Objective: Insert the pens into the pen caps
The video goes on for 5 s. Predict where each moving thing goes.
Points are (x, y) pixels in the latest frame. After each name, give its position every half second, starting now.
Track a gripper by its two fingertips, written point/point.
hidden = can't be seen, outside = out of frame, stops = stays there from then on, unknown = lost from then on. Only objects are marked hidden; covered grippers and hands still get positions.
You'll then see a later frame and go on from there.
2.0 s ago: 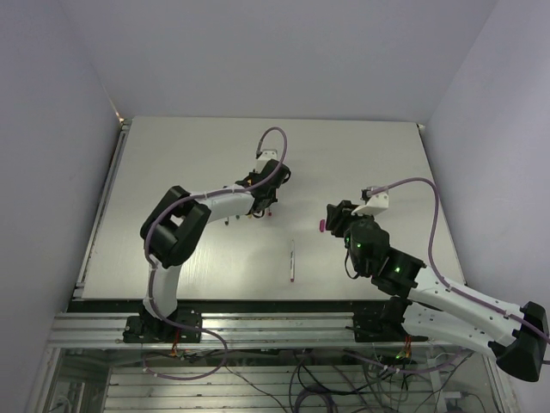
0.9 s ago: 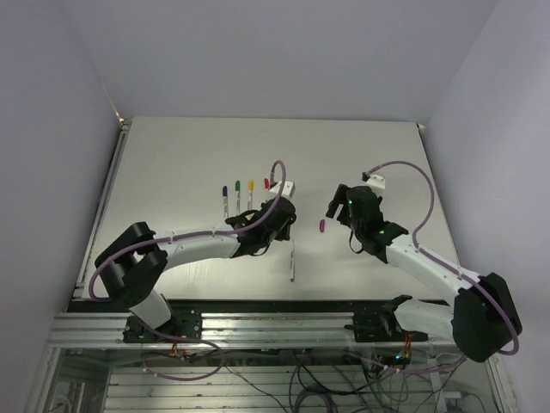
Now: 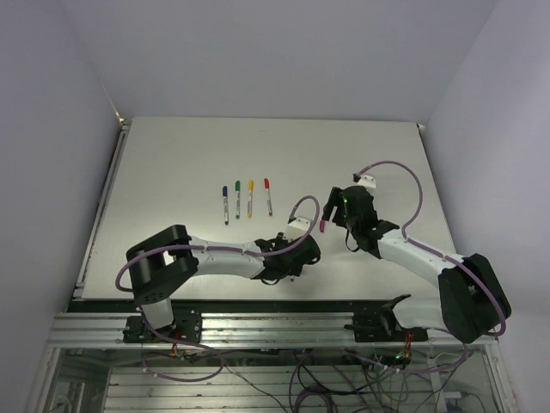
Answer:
white pen with magenta end: (292, 261) (292, 261) (291, 260) (288, 261) (279, 256) (272, 252) (270, 254) (271, 253) (283, 243) (295, 234) (304, 226)
magenta pen cap: (322, 225) (322, 225) (322, 225) (322, 225) (322, 225) (322, 225) (322, 225) hidden hidden hidden (315, 191)
robot's left gripper: (285, 260)/(297, 264) (285, 260)/(298, 265) (282, 258)/(292, 263) (286, 262)/(286, 262) (274, 263)/(274, 263) (273, 248)/(273, 248) (272, 250)/(272, 250) (271, 250)/(271, 250) (273, 247)/(273, 247) (296, 232)/(296, 232) (306, 227)/(306, 227)
robot's right gripper: (325, 207)/(346, 212) (324, 208)/(345, 212) (324, 208)/(344, 213) (323, 209)/(343, 214) (319, 215)/(338, 219) (315, 220)/(331, 222) (318, 221)/(327, 222) (316, 222)/(318, 222) (316, 206)/(319, 206) (319, 184)/(321, 184) (318, 182)/(319, 181)

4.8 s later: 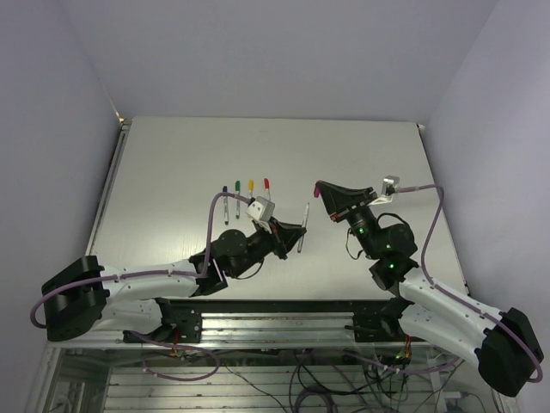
white pen with magenta end: (303, 227) (305, 225) (306, 225) (306, 225) (304, 227) (300, 233) (297, 235) (291, 230) (287, 212) (284, 196) (279, 198)
magenta pen cap: (316, 191) (314, 192) (312, 193) (310, 195) (306, 204) (301, 213) (297, 215) (290, 210) (286, 192) (285, 176) hidden
robot's left gripper: (305, 229)/(305, 229) (307, 227)/(307, 227) (307, 227)/(307, 227) (307, 227)/(307, 227) (306, 225)/(306, 225) (303, 229)/(303, 229) (298, 232)/(298, 232) (291, 222)/(291, 222) (286, 217)/(286, 217) (289, 194)/(289, 194) (281, 198)/(281, 198)
robot's right gripper: (319, 182)/(321, 181) (316, 183)/(317, 183) (314, 185)/(315, 184) (313, 187)/(314, 186) (307, 197)/(308, 196) (300, 205)/(301, 204) (297, 211)/(298, 210) (289, 203)/(294, 200) (314, 197)/(323, 195) (323, 215)/(332, 216) (323, 219)/(332, 220)

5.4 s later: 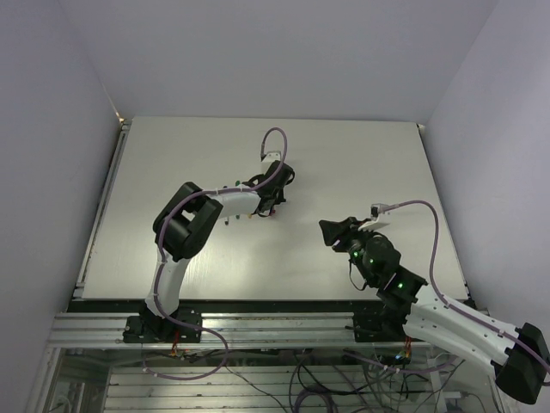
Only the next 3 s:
robot's left gripper: (275, 196)/(275, 196) (269, 197)/(269, 197) (264, 197)/(271, 197) (261, 199)/(268, 199) (263, 179)/(271, 179) (238, 196)/(245, 196) (209, 206)/(216, 204)
robot's right gripper: (322, 221)/(331, 222) (321, 221)/(330, 222) (320, 221)/(329, 221) (318, 221)/(327, 222) (318, 220)/(328, 221) (347, 209)/(358, 213) (377, 202)/(391, 214)

